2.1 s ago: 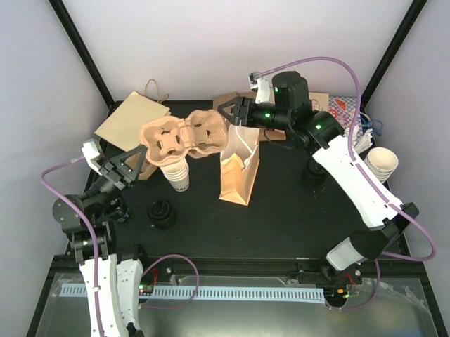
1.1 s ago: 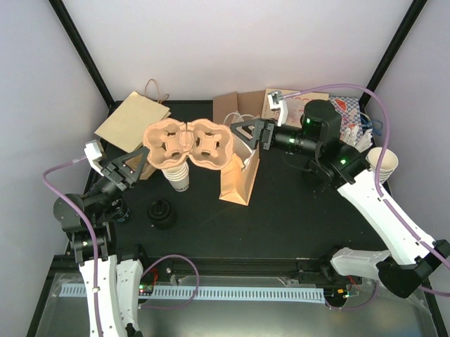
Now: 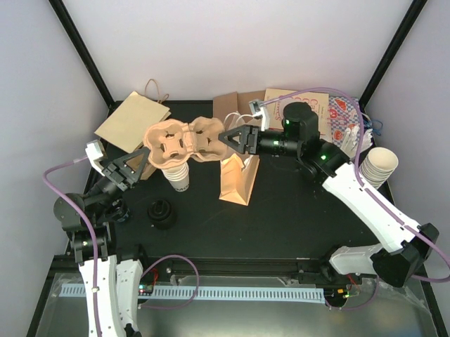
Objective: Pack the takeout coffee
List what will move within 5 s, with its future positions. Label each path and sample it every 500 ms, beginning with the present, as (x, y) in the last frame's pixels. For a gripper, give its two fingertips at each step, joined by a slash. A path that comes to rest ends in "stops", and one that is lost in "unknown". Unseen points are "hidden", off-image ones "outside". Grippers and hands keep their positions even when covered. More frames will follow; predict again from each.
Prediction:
brown pulp cup carrier: (187, 141) (192, 153) (201, 173) (218, 190) (249, 210) (263, 223) (268, 222) stops
brown pulp cup carrier: (187, 143) (191, 158) (196, 185) (184, 205) (183, 199) (183, 199) (183, 199) (183, 200) (182, 203) (181, 206) (181, 208)
short stack of white paper cups: (176, 171) (176, 171) (176, 171) (176, 171) (176, 171) (176, 171) (176, 171) (176, 171) (179, 169) (182, 166) (184, 164)
robot's left gripper: (146, 148)/(146, 148) (151, 153)/(151, 153) (164, 179)/(164, 179) (163, 194)/(167, 184) (154, 201)/(164, 190) (163, 198)/(181, 193) (183, 193)/(204, 199) (189, 185)/(212, 192) (185, 205)/(205, 211) (184, 218)/(201, 221) (178, 194)/(198, 200)
robot's right gripper: (220, 137)/(228, 138) (225, 143)/(226, 143) (230, 174)/(231, 174) (239, 178)/(240, 178) (273, 209)/(275, 209) (273, 210)/(294, 212) (280, 198)/(302, 199) stops

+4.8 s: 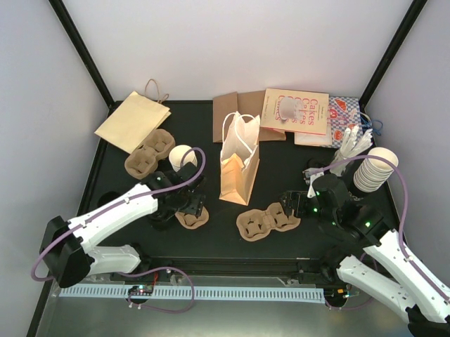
brown pulp cup carrier: (181, 208) (181, 207) (181, 206) (178, 202) (164, 180) (146, 162) (150, 157) stops
robot's left gripper: (181, 203)/(200, 207) (175, 193)/(195, 200) (177, 201)/(192, 206) (177, 194)/(186, 197) (150, 168)/(158, 167) (131, 156)/(136, 151) (132, 153)/(135, 147) (133, 154)/(136, 149) (138, 152)/(141, 144) (134, 157)/(144, 135) (137, 155)/(157, 139)

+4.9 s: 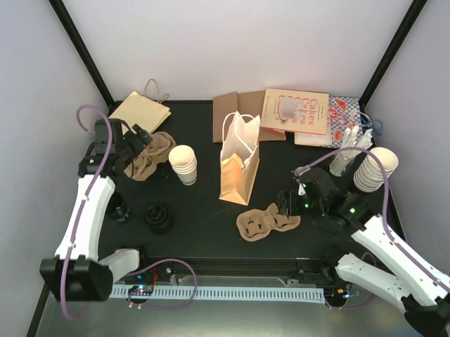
brown pulp cup carrier: (268, 222) (268, 222) (268, 222) (268, 222) (267, 222) (263, 223) (262, 223) (262, 223) (262, 220) (271, 204) (289, 183)
robot's left gripper: (129, 153)/(147, 133) (170, 178)/(192, 174) (176, 174)/(196, 174) (181, 169)/(200, 171) (186, 169)/(203, 173) (190, 169)/(207, 175) (188, 169)/(205, 175) (186, 168)/(204, 174) (185, 166)/(203, 172) (194, 155)/(214, 162) (201, 130)/(223, 134)
robot's right gripper: (275, 199)/(296, 198) (260, 214)/(280, 210) (256, 212)/(278, 207) (269, 198)/(291, 194) (265, 216)/(284, 211) (258, 222)/(276, 216) (253, 223)/(272, 217) (253, 224)/(267, 219) (255, 220)/(264, 216) (263, 202)/(272, 200) (288, 181)/(298, 179)

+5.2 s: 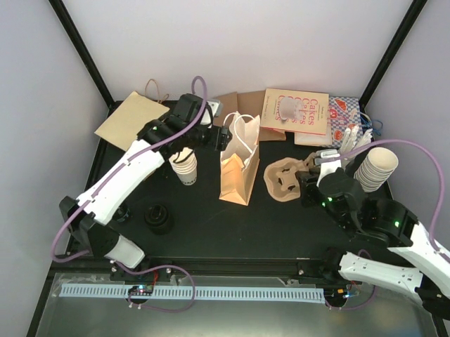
brown pulp cup carrier: (299, 174) (302, 165) (301, 148) (303, 134) (280, 140) (302, 125) (288, 135) (273, 154) (258, 167) (248, 174) (246, 174)
paper bag with white handles: (239, 160) (237, 159) (236, 155) (240, 165) (240, 165) (241, 166) (238, 167) (239, 167) stops
robot's left gripper: (211, 133)/(231, 137) (222, 142)/(222, 142) (218, 138)/(218, 138) (227, 151)/(227, 151) (227, 151)/(227, 151) (227, 152)/(227, 152) (226, 149)/(226, 149) (228, 150)/(228, 150) (228, 151)/(228, 151) stops
robot's right gripper: (298, 173)/(308, 171) (301, 162)/(312, 159) (302, 142)/(313, 141) (299, 131)/(309, 129) (274, 145)/(282, 141) (296, 127)/(305, 124) (278, 139)/(286, 135) (267, 158)/(275, 153) (256, 170)/(262, 163) (244, 176)/(250, 169) (248, 168)/(254, 163)

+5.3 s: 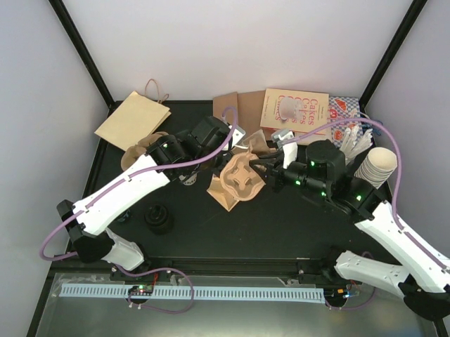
brown pulp cup carrier: (245, 175) (246, 180) (245, 189) (243, 186) (249, 179) (251, 175) (251, 181) (250, 188) (250, 194) (250, 198) (248, 198)
paper bag with white handles: (241, 171) (240, 172) (239, 174) (242, 174) (243, 176) (245, 178) (246, 181) (248, 187) (249, 190) (248, 193) (246, 194)
robot's left gripper: (229, 156)/(229, 156) (228, 157)/(228, 157) (228, 157)/(228, 157) (228, 158)/(228, 158) (228, 161)/(228, 161) (230, 165)/(230, 165) (233, 168)/(233, 168) (235, 168)/(235, 168) (233, 167)/(233, 167) (234, 170)/(234, 170) (230, 168)/(233, 169)
robot's right gripper: (251, 162)/(256, 159) (251, 168)/(254, 164) (249, 178)/(251, 174) (246, 173)/(249, 170) (254, 165)/(257, 163) (258, 158)/(263, 156) (256, 172)/(262, 168) (257, 175)/(263, 170) (255, 185)/(261, 181) (255, 191)/(260, 187) (251, 192)/(256, 188)

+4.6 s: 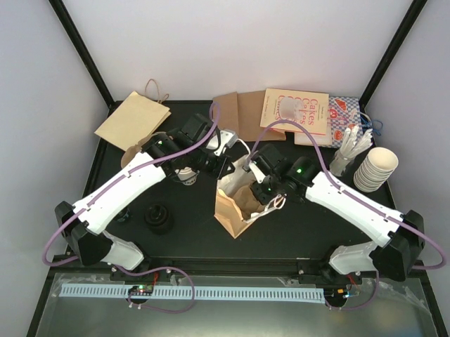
robot's left gripper: (233, 170)/(233, 170) (225, 166)/(233, 169) (221, 178)/(231, 190) (243, 193)/(245, 210) (257, 188)/(256, 199) (262, 191)/(259, 201) (266, 195)/(266, 195) (271, 196)/(271, 196) (273, 192)/(271, 203) (270, 189)/(268, 199) (272, 195)/(272, 195)

